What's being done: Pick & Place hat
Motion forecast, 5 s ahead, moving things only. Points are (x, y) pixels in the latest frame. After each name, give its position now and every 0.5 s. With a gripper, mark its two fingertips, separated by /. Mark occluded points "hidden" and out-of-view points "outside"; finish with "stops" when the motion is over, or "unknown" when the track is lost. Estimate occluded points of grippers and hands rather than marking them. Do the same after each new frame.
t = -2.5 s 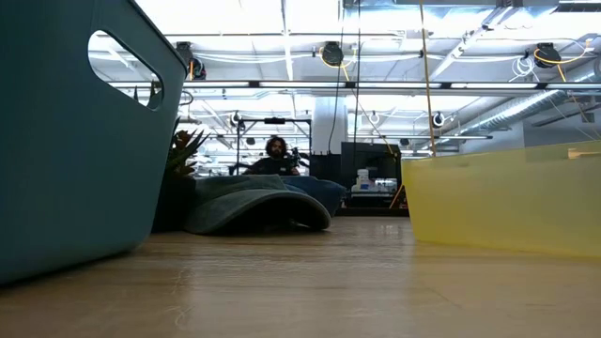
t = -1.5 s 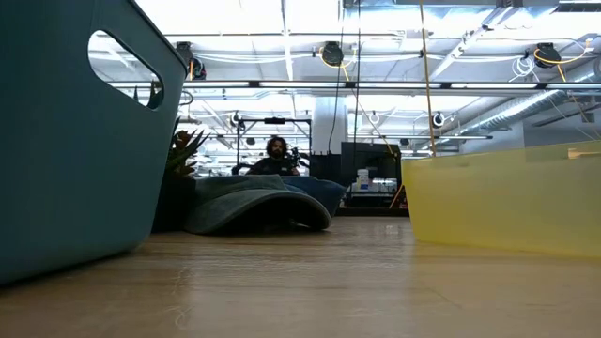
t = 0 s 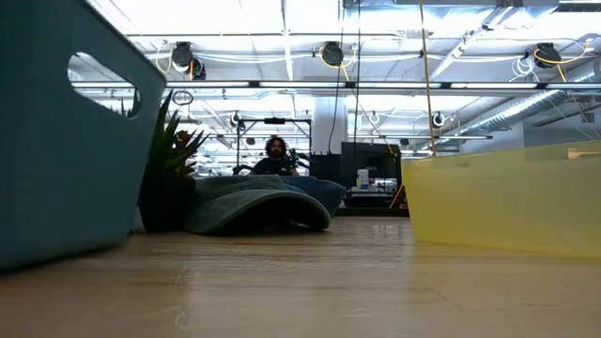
robot's right gripper: outside outside outside outside outside outside outside outside outside/(333, 17) (314, 15)/(321, 40) (291, 57)/(302, 59)

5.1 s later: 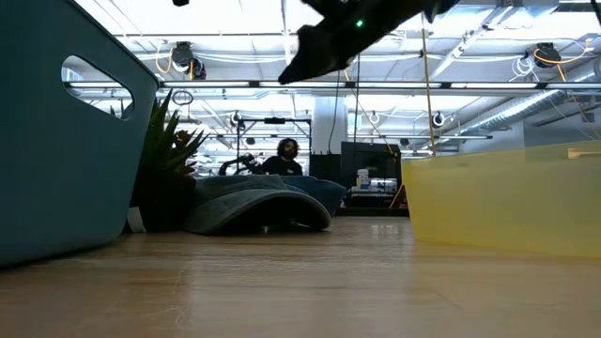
dark blue baseball cap: (304, 195) (304, 195) (304, 195) (304, 194) (299, 172) (304, 130) (319, 106) (300, 122) (300, 110) (298, 63) (296, 17)
robot's right gripper: (290, 70)/(300, 70) (292, 140)/(299, 134) (295, 179)/(301, 167) (301, 182)/(305, 168) (301, 145)/(301, 145) (330, 82)/(330, 82) (347, 51)/(347, 51) (337, 59)/(337, 59) (346, 45)/(346, 45) outside outside

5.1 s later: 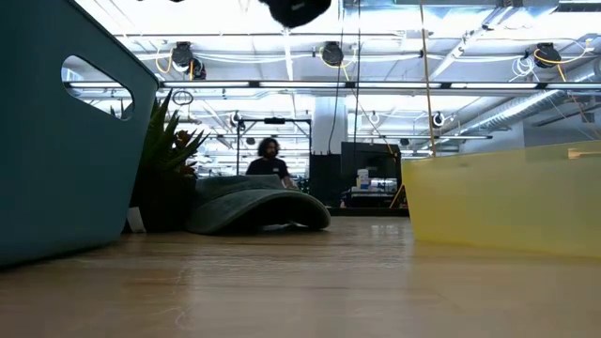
dark blue baseball cap: (296, 8) hidden hidden hidden hidden hidden hidden hidden hidden (269, 2) (251, 8)

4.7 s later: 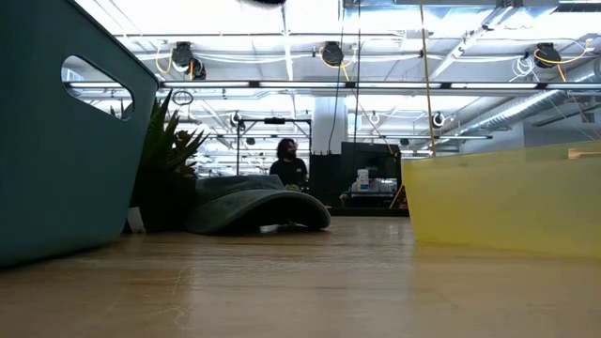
dark blue baseball cap: (269, 2) (239, 12) (211, 13) (167, 13) (118, 13) (108, 17) (75, 47) hidden hidden hidden hidden

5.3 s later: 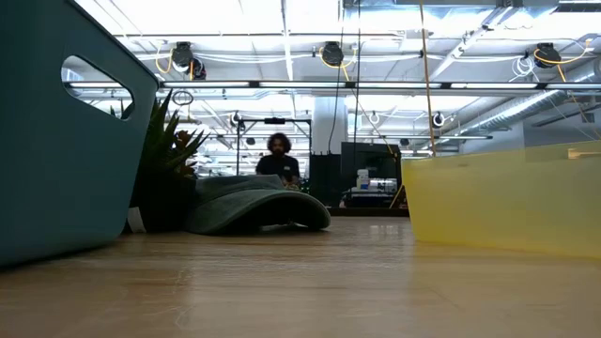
teal plastic basket: (67, 134) (67, 134) (67, 134) (67, 134) (67, 134) (76, 136) (89, 138) (96, 139) stops
robot's left gripper: outside outside outside outside outside outside outside/(1, 86) outside/(2, 51) outside outside outside

